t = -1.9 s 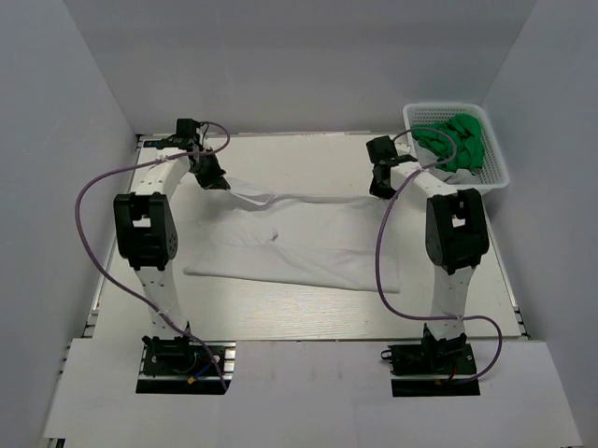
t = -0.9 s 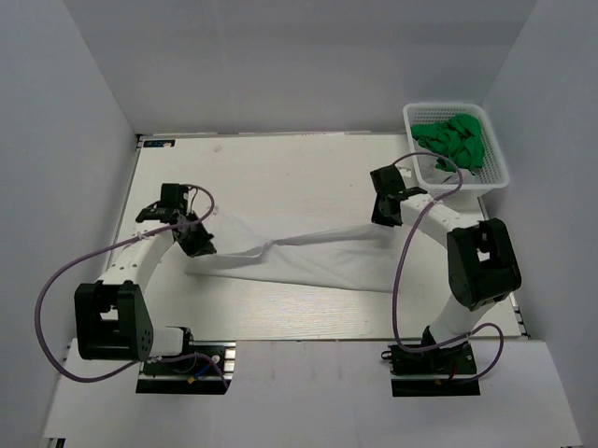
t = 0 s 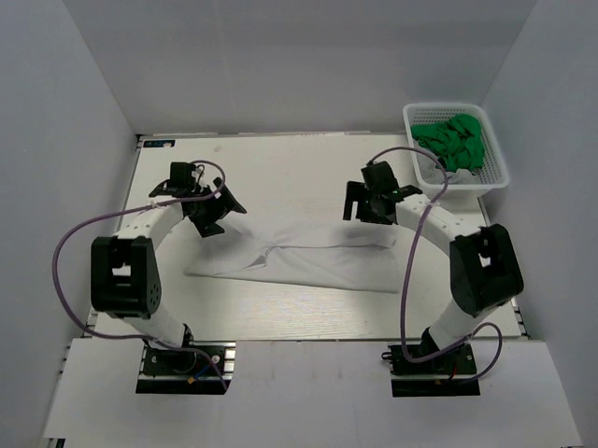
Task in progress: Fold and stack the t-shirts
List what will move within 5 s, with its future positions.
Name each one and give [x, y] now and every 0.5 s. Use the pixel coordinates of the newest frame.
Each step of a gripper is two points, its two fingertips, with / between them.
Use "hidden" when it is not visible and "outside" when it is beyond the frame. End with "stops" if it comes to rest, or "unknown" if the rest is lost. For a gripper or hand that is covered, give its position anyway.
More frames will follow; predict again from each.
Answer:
white t-shirt: [297, 254] [297, 257] [294, 244] [292, 230] [290, 226] [289, 225] [289, 225] [289, 225] [289, 225] [289, 225] [290, 216]
robot's left gripper: [225, 230]/[245, 211] [230, 239]/[249, 220] [244, 204]/[261, 186] [295, 162]/[308, 146] [300, 160]/[314, 146] [270, 122]/[289, 108] [232, 262]/[256, 247] [232, 310]/[255, 294] [241, 315]/[254, 307] [256, 308]/[257, 308] [261, 278]/[261, 278]
robot's right gripper: [347, 216]/[374, 220] [352, 243]/[378, 247] [341, 267]/[366, 264] [286, 312]/[302, 296] [285, 320]/[300, 300] [285, 296]/[306, 276] [315, 298]/[341, 286] [317, 310]/[343, 300] [313, 310]/[332, 305] [318, 310]/[324, 309] [317, 292]/[317, 292]

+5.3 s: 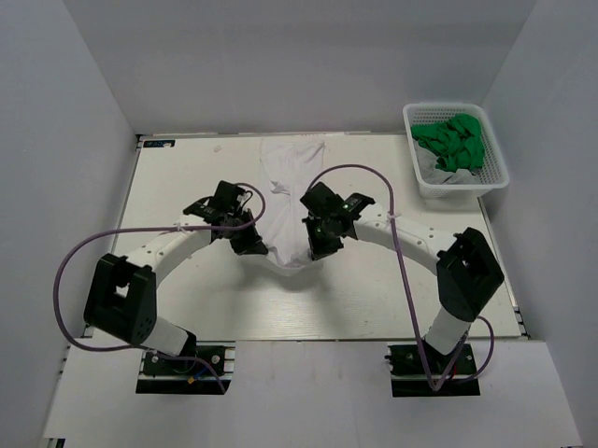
white t-shirt: [290, 205] [288, 194] [288, 192] [289, 191] [289, 190] [289, 190] [291, 185] [292, 184] [292, 184] [292, 186] [292, 191]
robot's left gripper: [266, 251]/[266, 251] [267, 202]/[267, 202] [269, 198]/[269, 198] [269, 193]/[269, 193] [253, 177]/[275, 165] [231, 226]/[256, 214] [220, 231]/[246, 218] [232, 227]/[258, 217] [247, 230]/[265, 224] [258, 230]/[259, 230] [260, 229]/[260, 229]
robot's right gripper: [315, 258]/[315, 258] [311, 212]/[311, 212] [312, 201]/[312, 201] [307, 194]/[317, 195] [301, 188]/[323, 191] [268, 202]/[287, 204] [270, 187]/[287, 194] [289, 195]/[309, 198] [306, 232]/[328, 236] [311, 230]/[320, 233] [320, 229]/[320, 229]

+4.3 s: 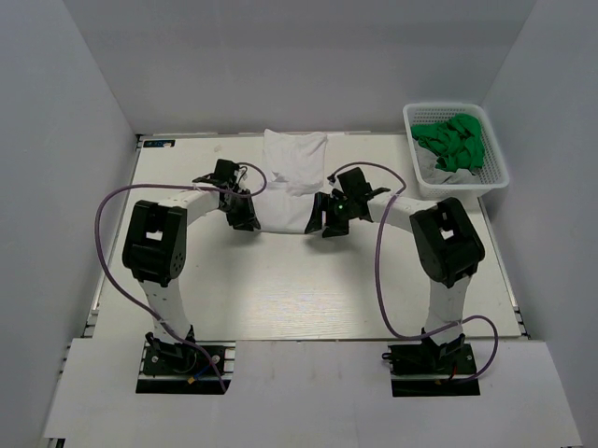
white t-shirt: [292, 184] [292, 188] [292, 193] [298, 239] [293, 262] [291, 258] [293, 246] [295, 233] [296, 228] stops
robot's left gripper: [254, 229]/[260, 227] [260, 229]/[260, 229] [257, 237]/[257, 237] [251, 264]/[251, 264] [246, 259]/[246, 259] [254, 226]/[254, 226] [268, 204]/[268, 204] [266, 195]/[283, 186] [267, 184]/[289, 172] [280, 204]/[300, 191] [272, 198]/[293, 185]
robot's right gripper: [306, 231]/[322, 235] [314, 228]/[320, 230] [321, 242]/[321, 242] [329, 278]/[329, 278] [333, 285]/[333, 285] [329, 260]/[329, 260] [335, 238]/[335, 238] [330, 208]/[343, 217] [331, 194]/[348, 203] [315, 194]/[328, 204] [313, 188]/[326, 198]

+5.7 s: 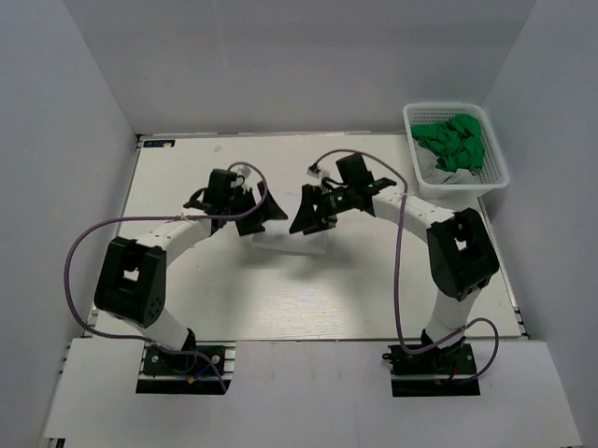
white t-shirt: [292, 223] [285, 225] [285, 225] [285, 225] [281, 223] [251, 204] [203, 176] [174, 168] stops
robot's left gripper: [265, 227]/[286, 215] [264, 247]/[284, 234] [250, 234]/[274, 223] [240, 221]/[265, 212] [249, 225]/[257, 222] [222, 200]/[222, 200] [175, 178]/[175, 178] [150, 171]/[150, 171] [129, 168]/[155, 165] [112, 172]/[139, 160] [189, 228]/[214, 215]
robot's right gripper: [290, 230]/[303, 232] [296, 251]/[308, 255] [304, 245]/[318, 247] [322, 216]/[344, 216] [347, 210]/[373, 212] [363, 208]/[392, 211] [356, 188]/[384, 193] [347, 178]/[372, 184] [339, 176]/[363, 183] [344, 186]/[368, 191] [354, 240]/[377, 242]

